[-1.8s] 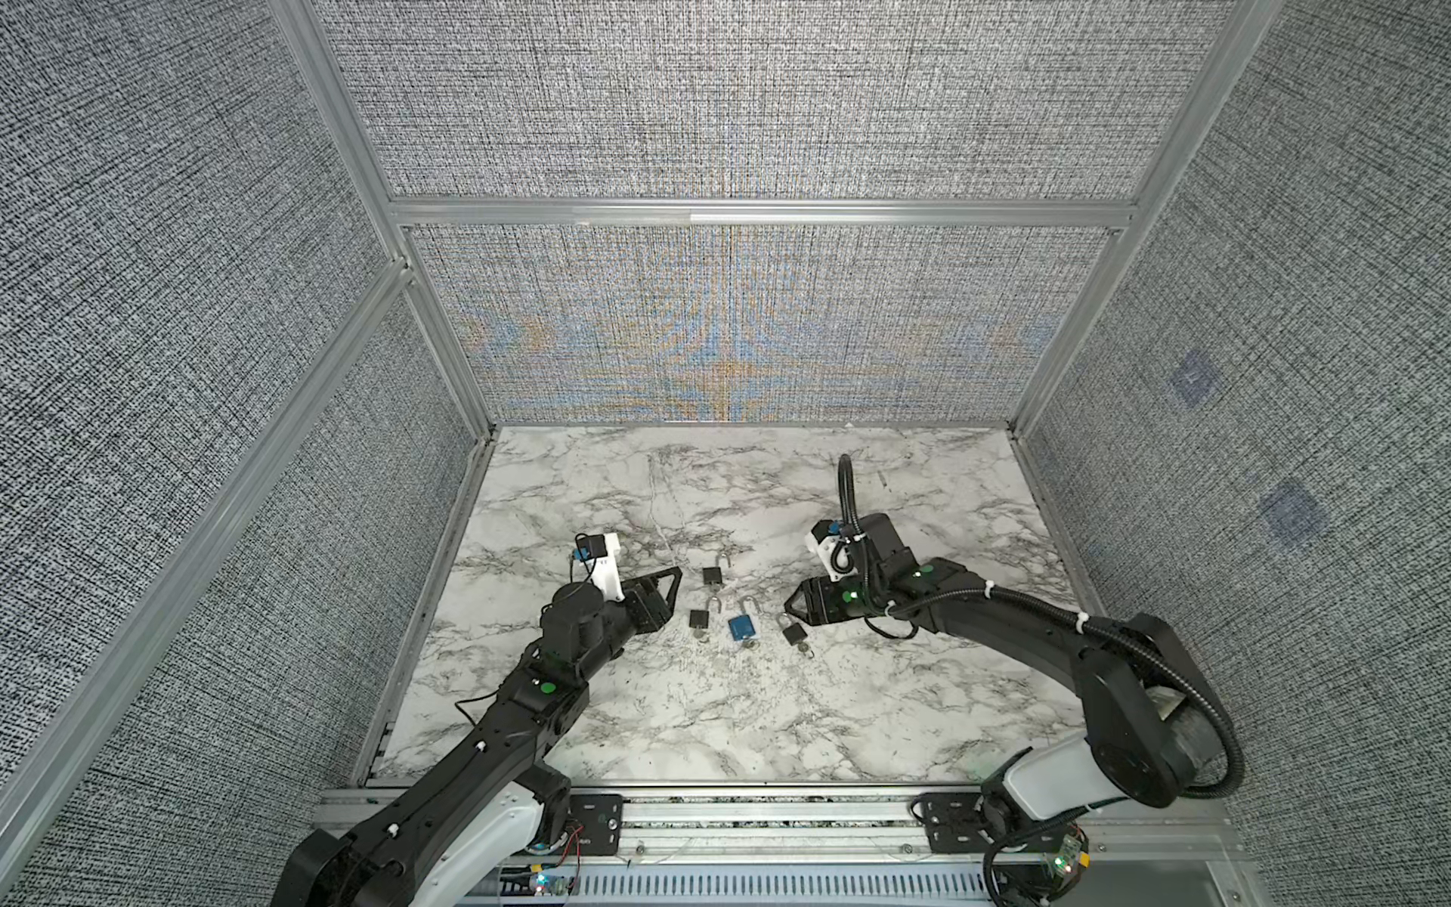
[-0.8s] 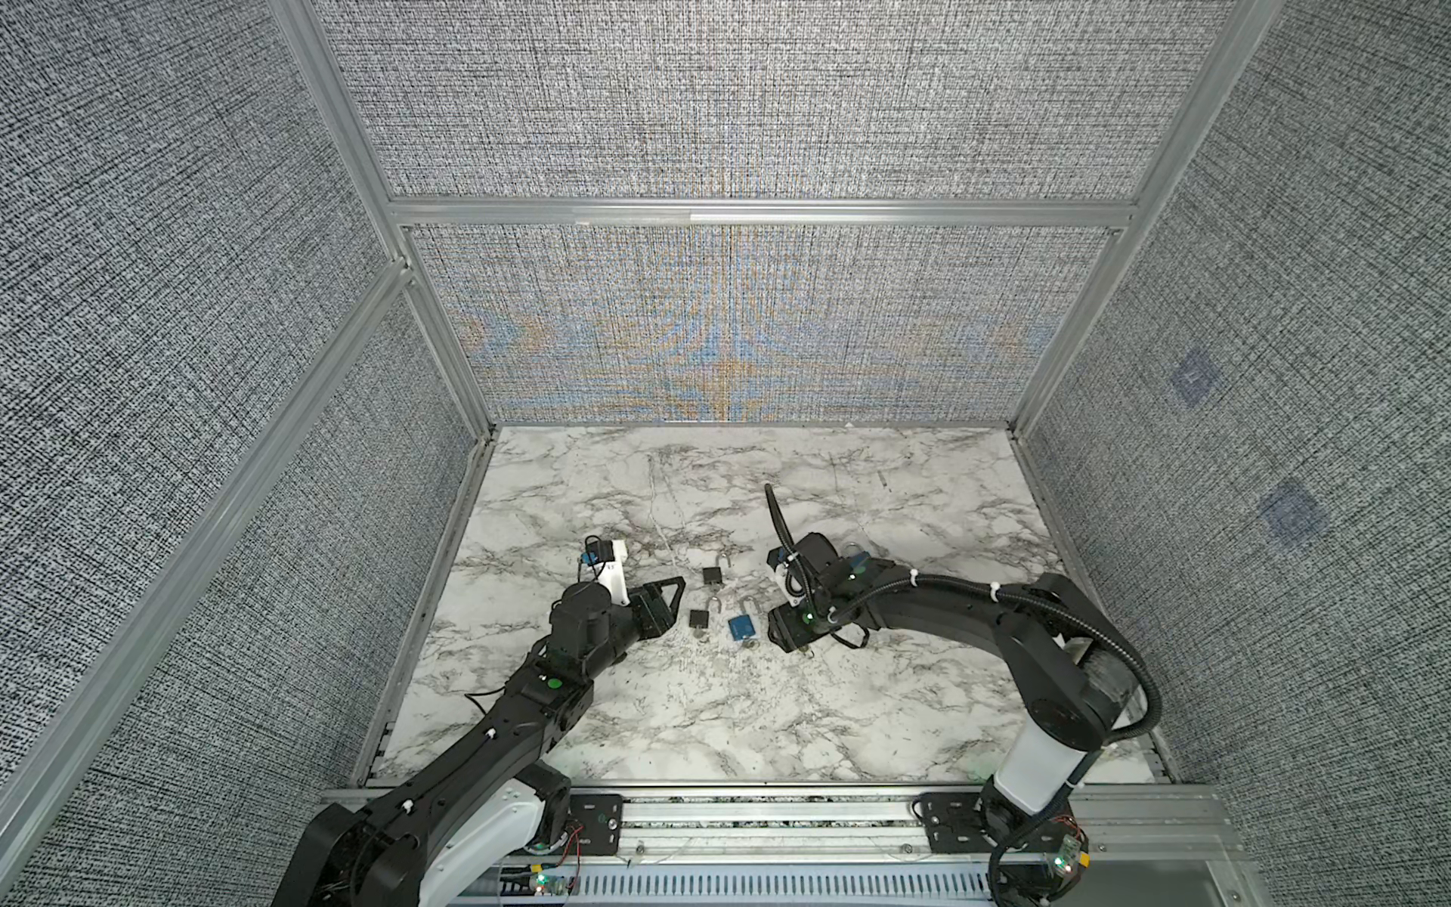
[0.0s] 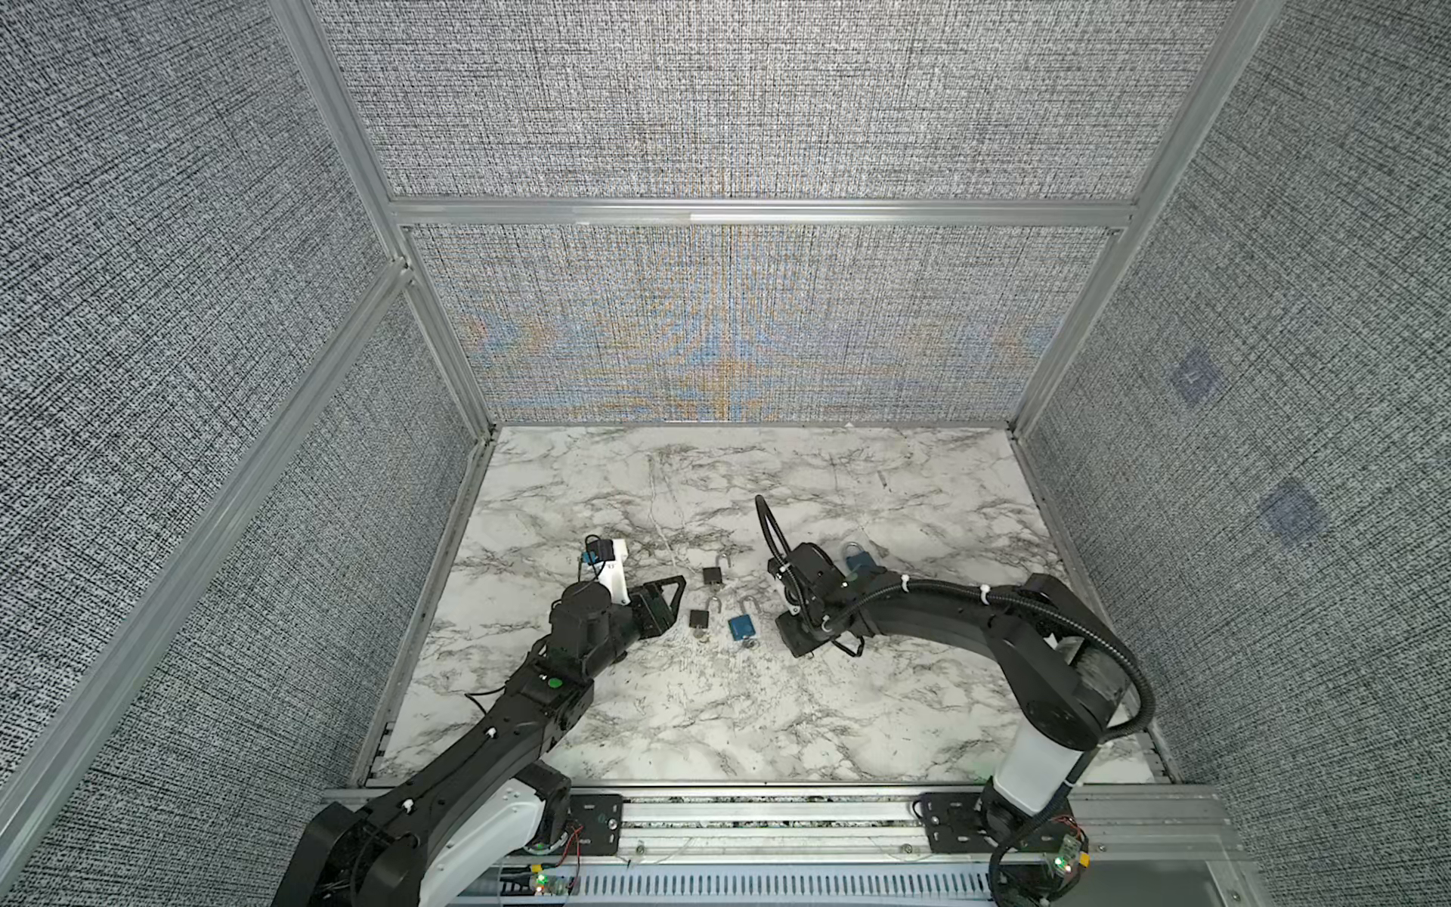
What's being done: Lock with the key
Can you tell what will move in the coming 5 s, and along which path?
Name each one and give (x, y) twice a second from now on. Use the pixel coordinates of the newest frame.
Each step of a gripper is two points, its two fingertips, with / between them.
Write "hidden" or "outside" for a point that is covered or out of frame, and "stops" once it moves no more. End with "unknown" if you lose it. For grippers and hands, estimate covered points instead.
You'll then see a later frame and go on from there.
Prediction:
black padlock: hidden hidden hidden hidden (775, 601) (775, 599) (774, 587) (774, 576) (773, 566) stops
robot's left gripper: (662, 586)/(683, 580) (668, 574)/(689, 569) (705, 587)/(720, 583) (744, 589)/(757, 586) (761, 587)/(772, 585) (771, 586)/(777, 585) (779, 584)/(779, 584) (779, 570)/(780, 569) (773, 543)/(774, 542) stops
robot's right gripper: (784, 640)/(801, 631) (786, 632)/(798, 626) (782, 616)/(794, 610) (777, 608)/(789, 602) (775, 607)/(787, 601) (774, 608)/(786, 602) (774, 606)/(786, 600) (772, 601)/(804, 590) (784, 590)/(811, 580) (769, 567)/(786, 559) (769, 561)/(773, 560)

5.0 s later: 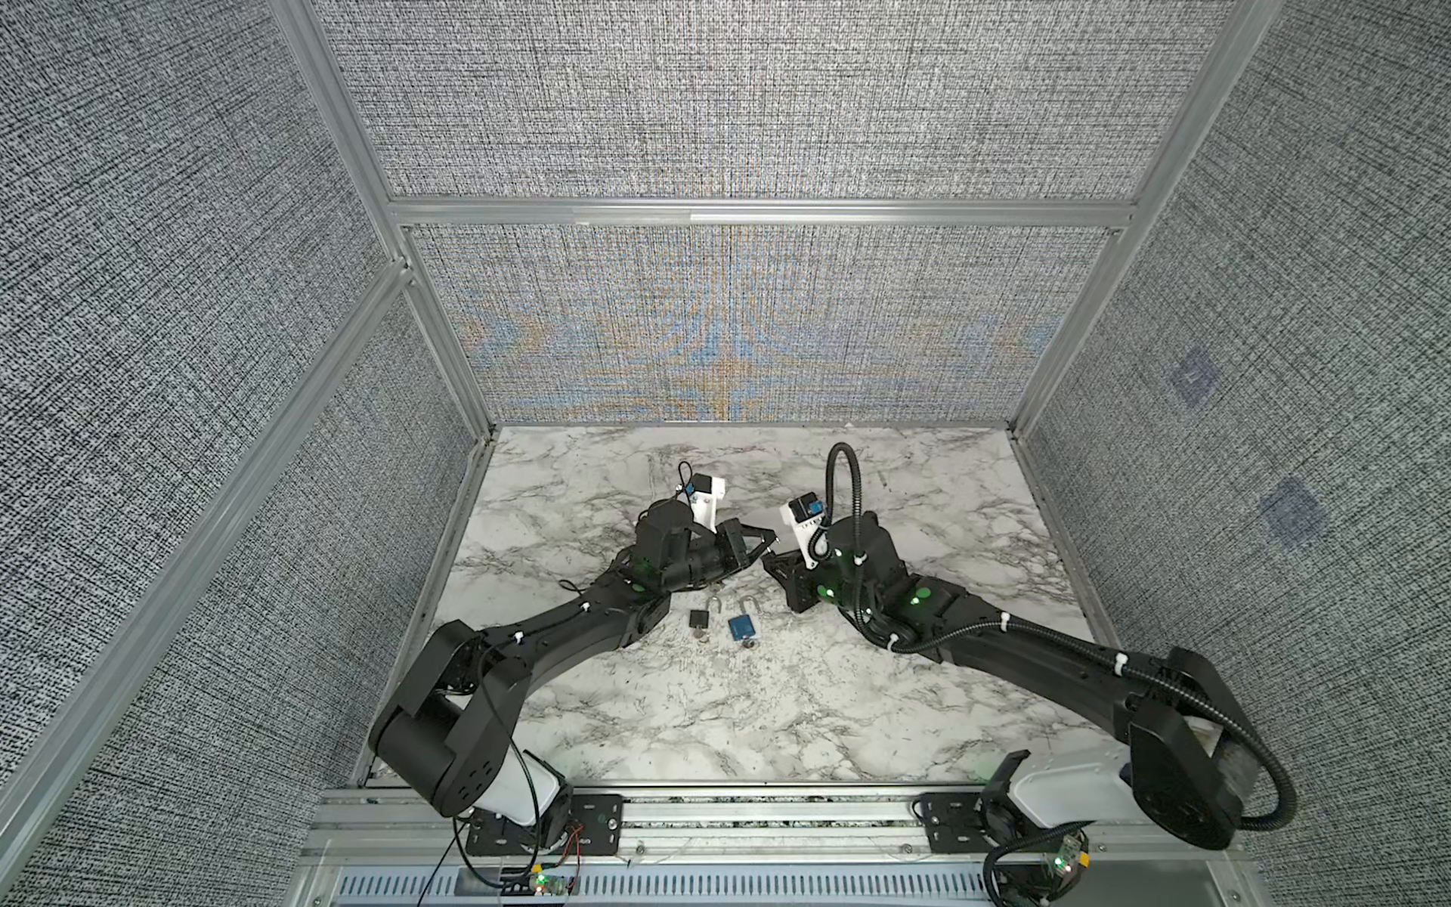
black padlock: (769, 558) (781, 578) (786, 600) (779, 627) stops
robot's left gripper: (773, 536)/(774, 536) (753, 534)/(763, 530) (735, 558)/(748, 560) (770, 588)/(777, 595) (772, 603)/(779, 610) (767, 600)/(774, 608) (762, 606)/(768, 614) stops
robot's right gripper: (769, 561)/(773, 560) (781, 563)/(783, 561) (783, 620)/(785, 619) (779, 640)/(780, 638) stops

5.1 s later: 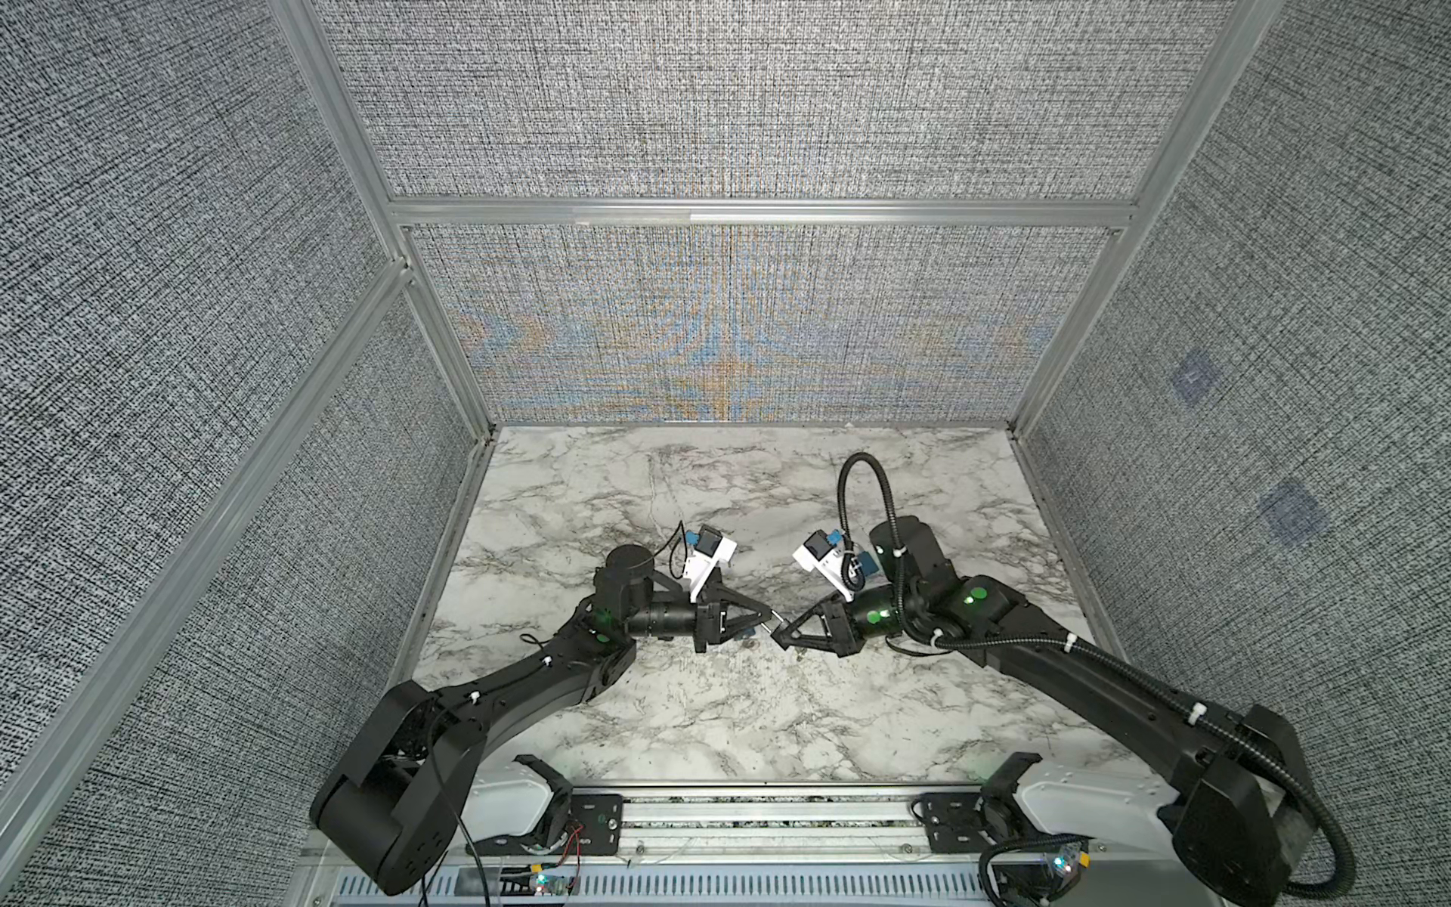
black padlock: (780, 635) (778, 635) (776, 633) (774, 631) (770, 628) (767, 623) (764, 619) (757, 609) (750, 598) (752, 589) (752, 585)
small silver key: (796, 653) (794, 653) (792, 651) (790, 649) (786, 644) (783, 639) (780, 635) (774, 624) (768, 612) (768, 601) (768, 596)
robot's left gripper: (769, 612)/(769, 614) (767, 615)/(768, 616) (766, 616)/(767, 617) (764, 615)/(764, 616) (762, 614)/(763, 615) (761, 611)/(762, 612) (759, 608)/(760, 609) (756, 601)/(758, 602) (740, 594)/(741, 595) (741, 575)/(741, 575) (742, 571)/(742, 571)
robot's right gripper: (781, 638)/(782, 636) (778, 638)/(780, 637) (776, 635)/(777, 635) (773, 633)/(774, 632) (770, 630)/(771, 629) (766, 623)/(767, 623) (764, 619)/(765, 618) (761, 618)/(763, 617) (768, 607)/(777, 600) (764, 600)/(771, 593) (761, 592)/(764, 589)

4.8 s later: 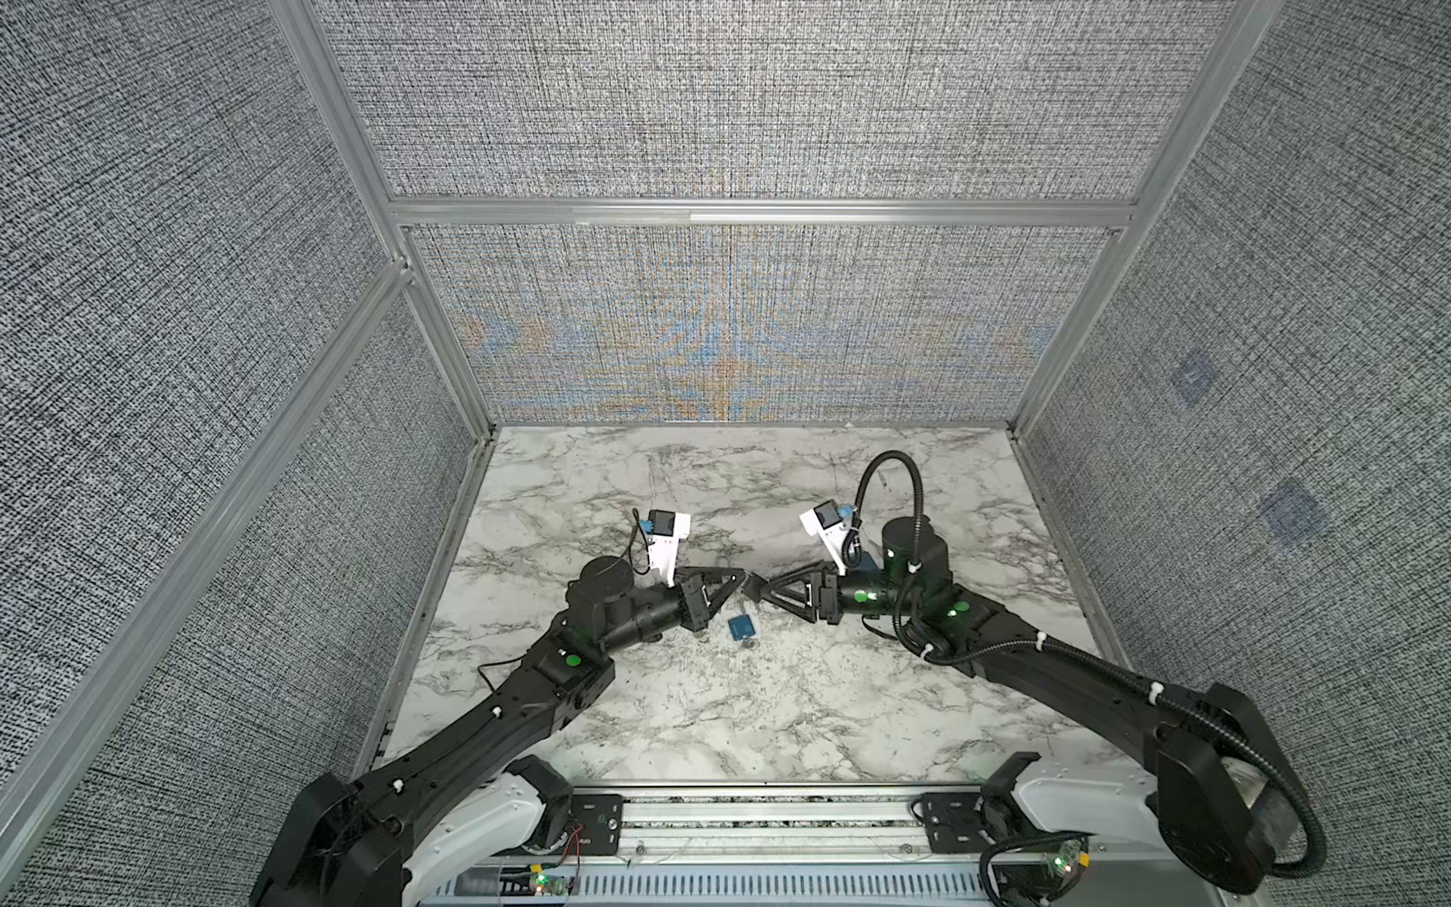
black padlock: (753, 585) (751, 585) (748, 585) (736, 575) (741, 576) (779, 588) (838, 602) (878, 614) stops
small silver key: (769, 596) (767, 596) (764, 596) (764, 596) (800, 584) (862, 578) (911, 589) (924, 592) (920, 595) stops
robot's left gripper: (742, 573)/(743, 573) (739, 571)/(740, 571) (735, 572)/(736, 571) (728, 568)/(729, 568) (720, 558)/(721, 558) (769, 574)/(770, 574) (847, 589)/(848, 589) (879, 599)/(880, 599) (882, 599)/(883, 599) (876, 587)/(890, 586) (859, 571)/(874, 572)
robot's right gripper: (761, 592)/(769, 586) (761, 595)/(763, 593) (762, 596)/(762, 596) (764, 597)/(764, 597) (793, 589)/(793, 589) (874, 577)/(874, 577) (921, 595)/(921, 596) (927, 599)/(927, 599) (923, 601)/(923, 601) stops

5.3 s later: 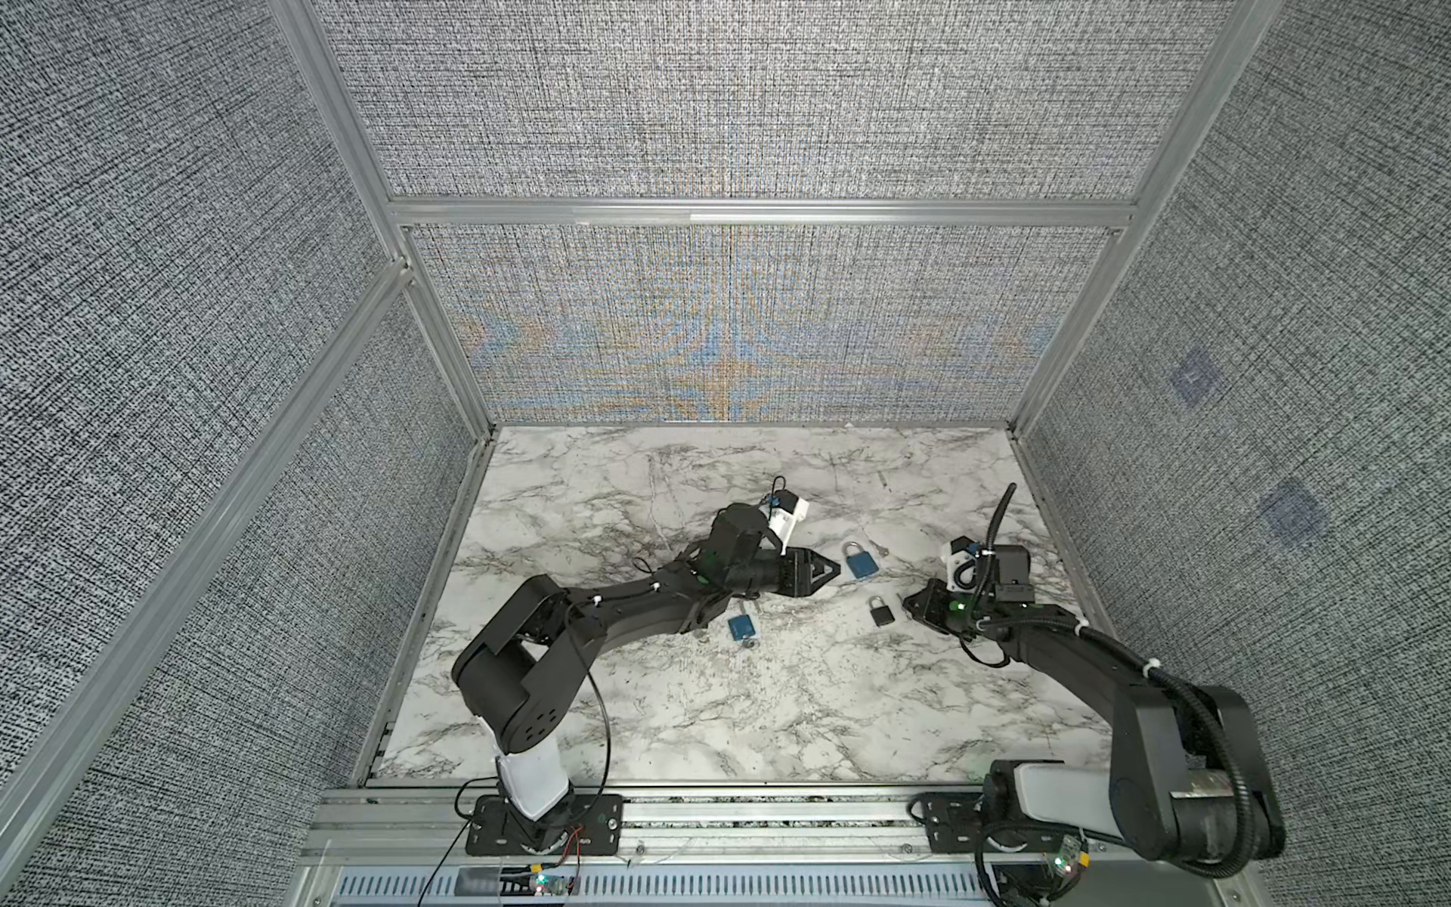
robot's left gripper: (826, 567)/(840, 569) (809, 567)/(823, 569) (805, 570)/(818, 572) (762, 565)/(776, 566) (661, 580)/(685, 576) (638, 590)/(661, 584) stops
robot's right gripper: (904, 603)/(904, 603) (894, 607)/(894, 607) (892, 606)/(901, 610) (883, 592)/(898, 596) (804, 613)/(823, 611) (735, 607)/(762, 602) (726, 620)/(753, 613) stops

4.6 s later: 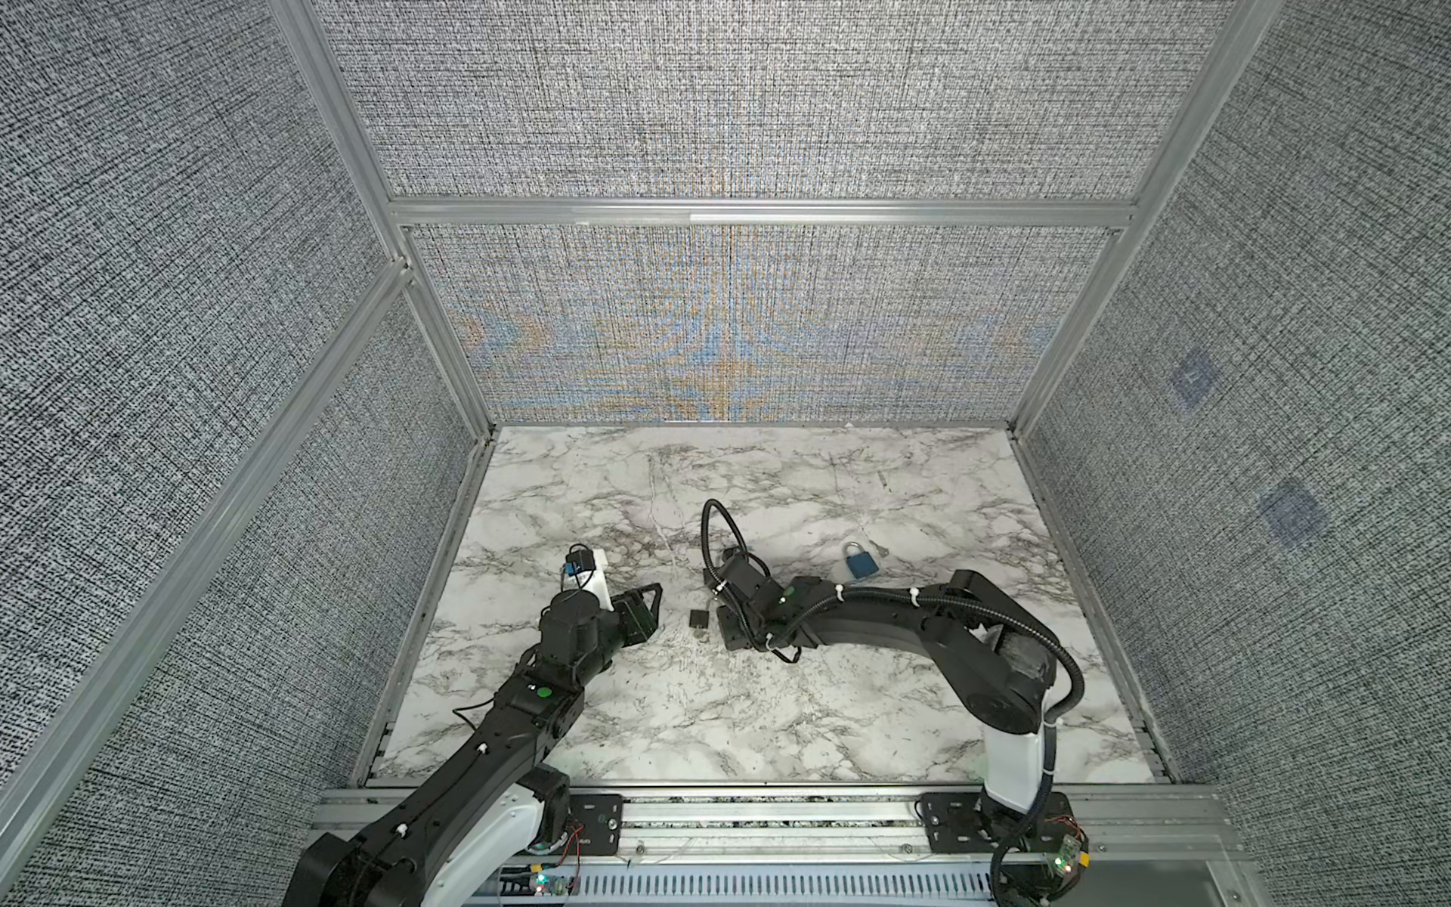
robot's left gripper: (637, 594)/(659, 587) (637, 594)/(658, 587) (636, 596)/(657, 589) (646, 591)/(667, 585) (697, 599)/(713, 596) (727, 597)/(739, 596) (745, 603)/(755, 602) (753, 600)/(759, 600) (763, 600)/(764, 600) (760, 589)/(761, 589) (751, 572)/(752, 572)
robot's right gripper: (724, 628)/(747, 621) (727, 630)/(748, 623) (728, 628)/(746, 622) (734, 625)/(751, 619) (737, 623)/(755, 616) (737, 625)/(754, 618) (739, 626)/(756, 618) (737, 627)/(754, 620) (741, 629)/(758, 622) (761, 634)/(793, 623) (774, 630)/(802, 618)

